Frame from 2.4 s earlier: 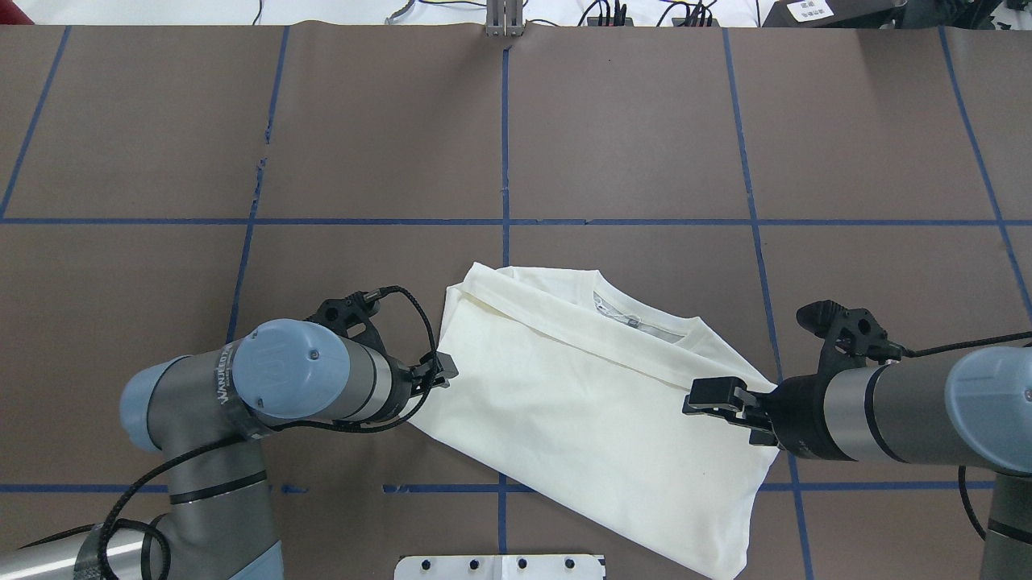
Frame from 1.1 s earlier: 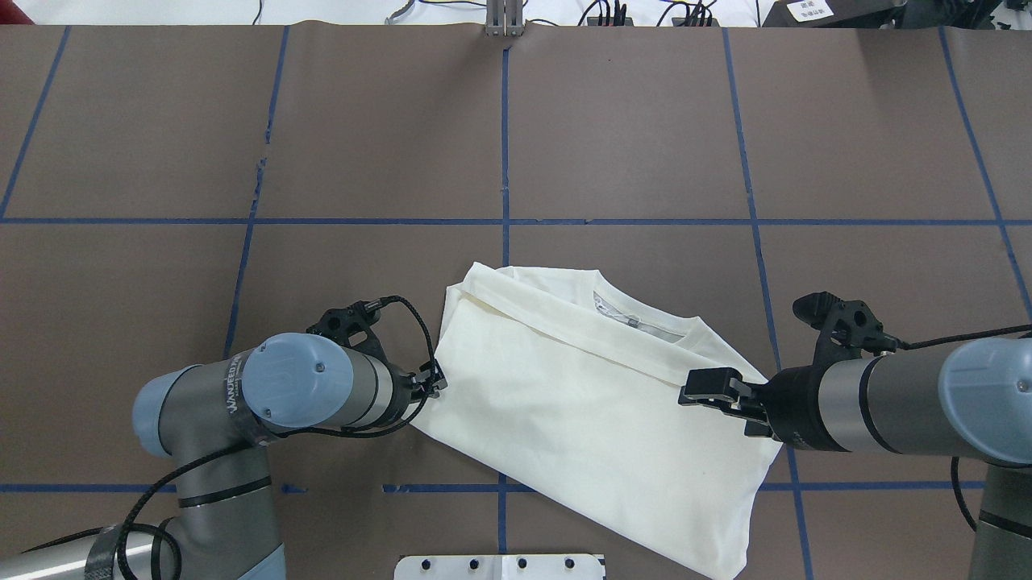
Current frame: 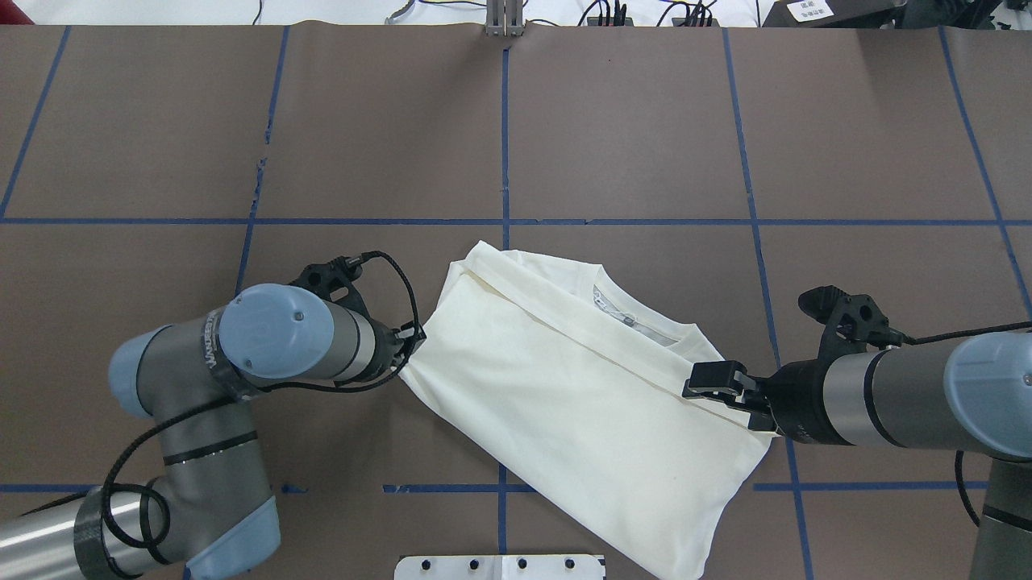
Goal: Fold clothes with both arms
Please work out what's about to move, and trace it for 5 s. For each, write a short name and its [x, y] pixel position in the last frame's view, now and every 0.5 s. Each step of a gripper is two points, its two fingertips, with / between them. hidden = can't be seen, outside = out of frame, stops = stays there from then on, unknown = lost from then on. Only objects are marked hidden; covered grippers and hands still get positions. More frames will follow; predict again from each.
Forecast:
cream T-shirt: [587, 398] [557, 363] [518, 320] [501, 296] [497, 282] stops
robot's left gripper: [400, 357]/[401, 357] [396, 270]/[397, 269] [392, 177]/[393, 177] [418, 140]/[419, 140] [373, 113]/[401, 103] [305, 139]/[362, 125] [281, 179]/[346, 172] [281, 199]/[346, 192] [284, 206]/[349, 200] stops
robot's right gripper: [687, 390]/[747, 419] [692, 382]/[752, 412] [696, 371]/[756, 402] [697, 369]/[756, 399] [683, 361]/[741, 391] [610, 344]/[674, 362] [546, 367]/[612, 369] [542, 401]/[604, 389] [552, 406]/[612, 388] [547, 404]/[606, 385] [556, 399]/[614, 380]

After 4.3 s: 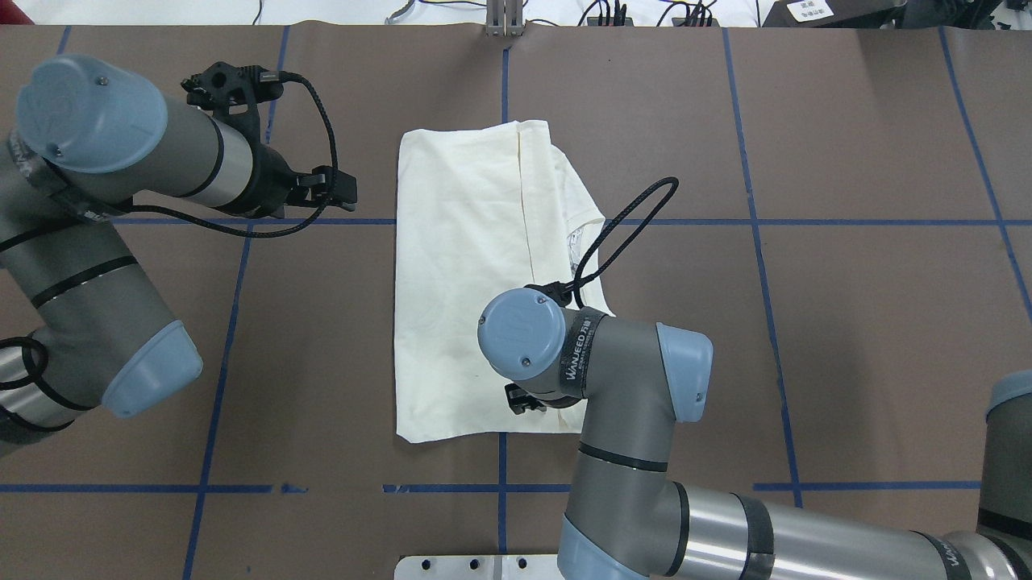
robot's left gripper: [285, 209]/[350, 203] [287, 211]/[351, 204] [287, 211]/[351, 205] [293, 216]/[357, 210] [305, 230]/[369, 223] [308, 237]/[372, 230] stops
robot's right gripper: [546, 404]/[605, 385] [552, 403]/[610, 384] [561, 392]/[620, 374] [576, 381]/[634, 363] [612, 372]/[669, 352] [623, 347]/[682, 324] [562, 326]/[619, 304] [546, 322]/[602, 302] [549, 331]/[605, 311] [556, 333]/[611, 314] [567, 326]/[622, 307]

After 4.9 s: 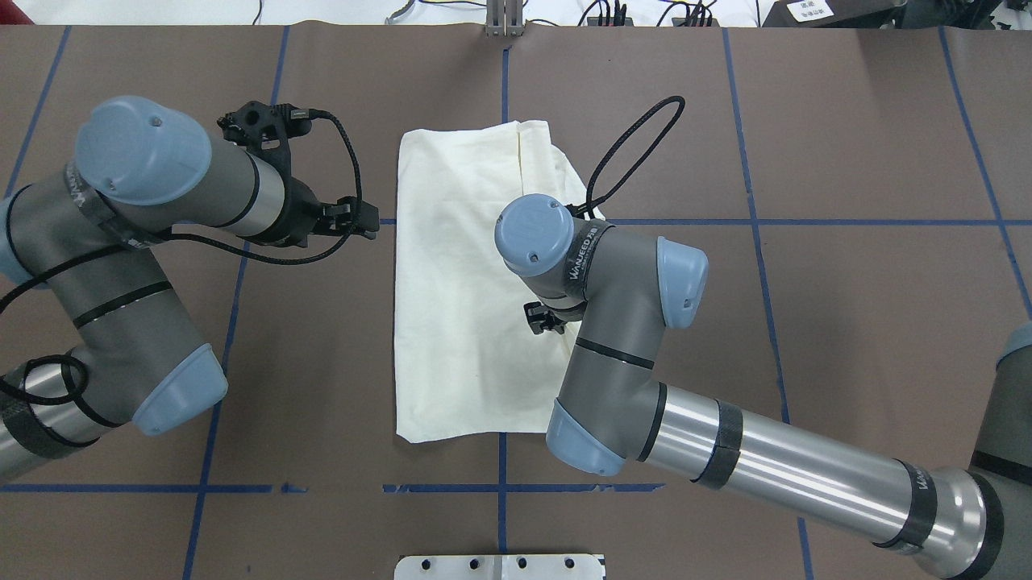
robot's right gripper: [563, 329]/[618, 309] [581, 318]/[636, 300] [587, 302]/[643, 285] [554, 287]/[610, 270] [541, 273]/[597, 258] [531, 261]/[585, 249] [548, 257]/[568, 253] [545, 259]/[566, 254] [542, 262]/[560, 257] [546, 265]/[555, 262] [561, 258]/[562, 258]

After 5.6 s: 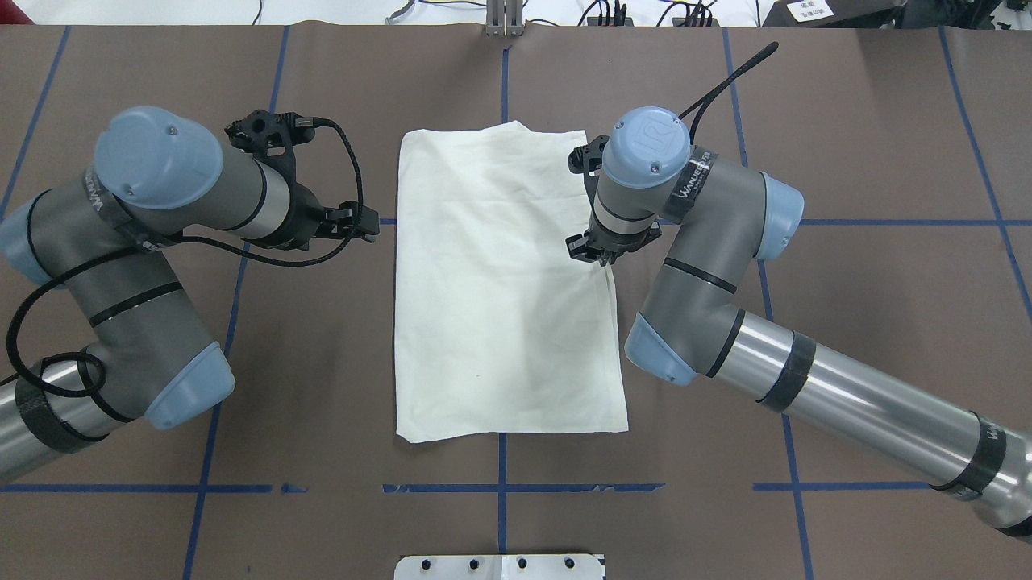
robot's left gripper: [310, 242]/[371, 235] [312, 243]/[372, 236] [349, 277]/[407, 259] [397, 374]/[450, 340] [381, 411]/[433, 376] [379, 426]/[428, 394] [389, 438]/[435, 409] [402, 432]/[427, 416] [415, 426]/[417, 425] [420, 432]/[422, 431] [422, 434]/[424, 433]
robot's right gripper: [603, 260]/[604, 260] [590, 263]/[621, 255] [567, 244]/[625, 233] [578, 259]/[641, 256] [575, 273]/[639, 272] [576, 275]/[639, 274] [576, 275]/[640, 275] [576, 276]/[639, 275] [572, 285]/[635, 284] [546, 333]/[609, 346] [564, 395]/[622, 422]

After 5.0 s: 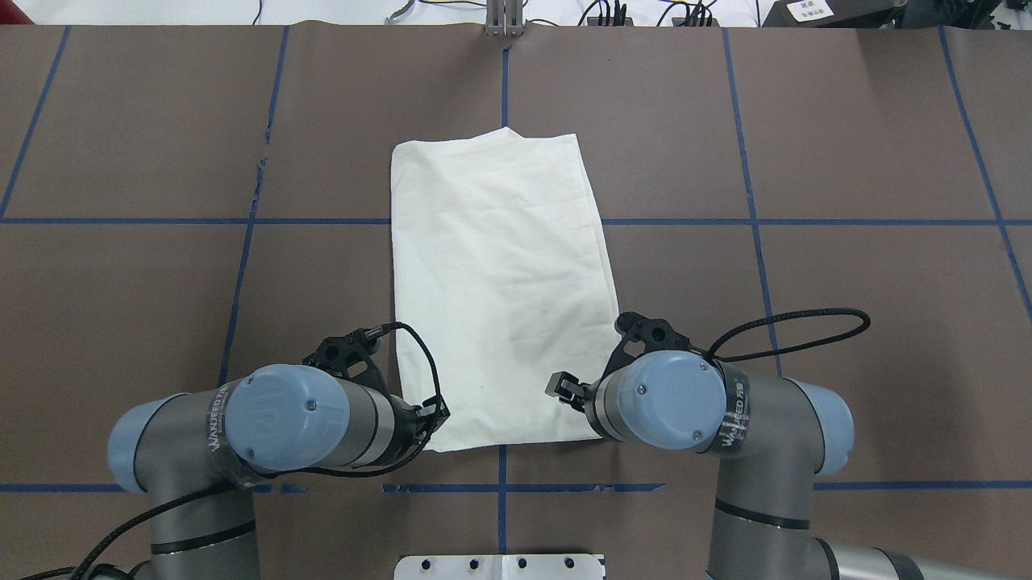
cream T-shirt: [505, 293] [505, 293] [505, 293] [505, 293] [505, 293] [505, 293] [505, 293] [503, 298] [499, 310] [496, 322] [490, 363]
robot's left gripper: [422, 434]/[424, 433] [423, 434]/[425, 433] [424, 434]/[426, 433] [424, 434]/[426, 433] [424, 434]/[426, 433] [424, 433]/[426, 432] [423, 433]/[425, 432] [423, 433]/[425, 432] [423, 433]/[425, 432] [412, 445]/[414, 444] [404, 505]/[406, 504]
robot's right gripper: [565, 396]/[623, 423] [564, 427]/[621, 455] [552, 422]/[609, 449] [549, 411]/[605, 438] [554, 412]/[609, 439] [556, 414]/[612, 440] [560, 416]/[604, 437] [574, 424]/[584, 429] [566, 419]/[568, 420] [557, 443]/[559, 444] [558, 483]/[560, 484]

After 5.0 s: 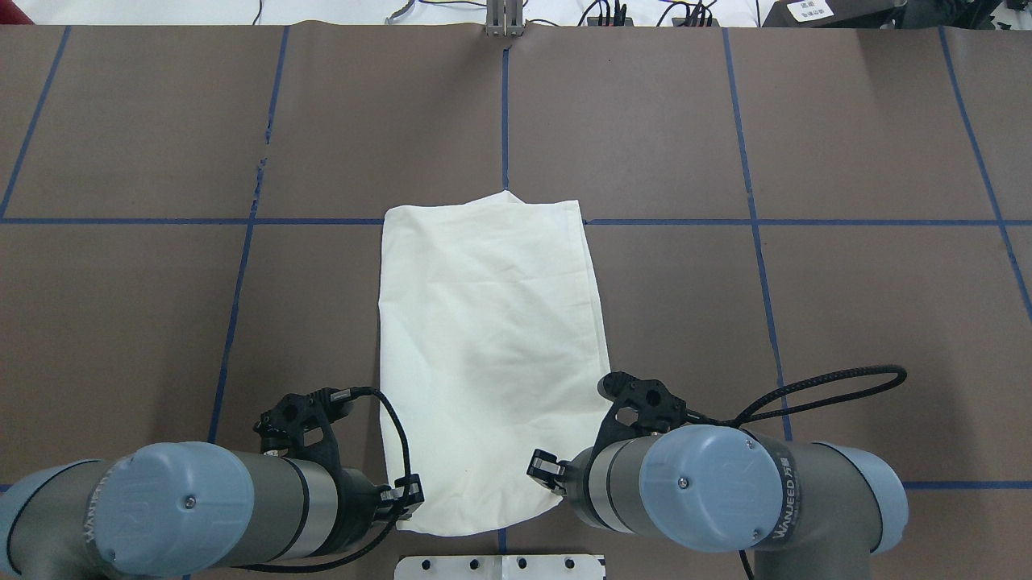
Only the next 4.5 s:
cream T-shirt: [490, 364] [492, 322] [490, 289] [489, 271] [489, 259] stops
robot's left gripper: [404, 505]/[406, 504] [410, 426]/[412, 425] [393, 265]/[395, 264] [401, 224]/[403, 223] [399, 200]/[404, 198] [367, 180]/[407, 162] [384, 223]/[429, 204] [403, 255]/[445, 238] [416, 272]/[455, 255] [434, 312]/[469, 290]
robot's right gripper: [558, 483]/[560, 484] [547, 380]/[549, 381] [533, 258]/[535, 259] [532, 205]/[534, 206] [527, 183]/[547, 199] [544, 132]/[592, 167] [602, 108]/[656, 139] [628, 102]/[686, 129] [636, 98]/[694, 125] [640, 97]/[698, 125]

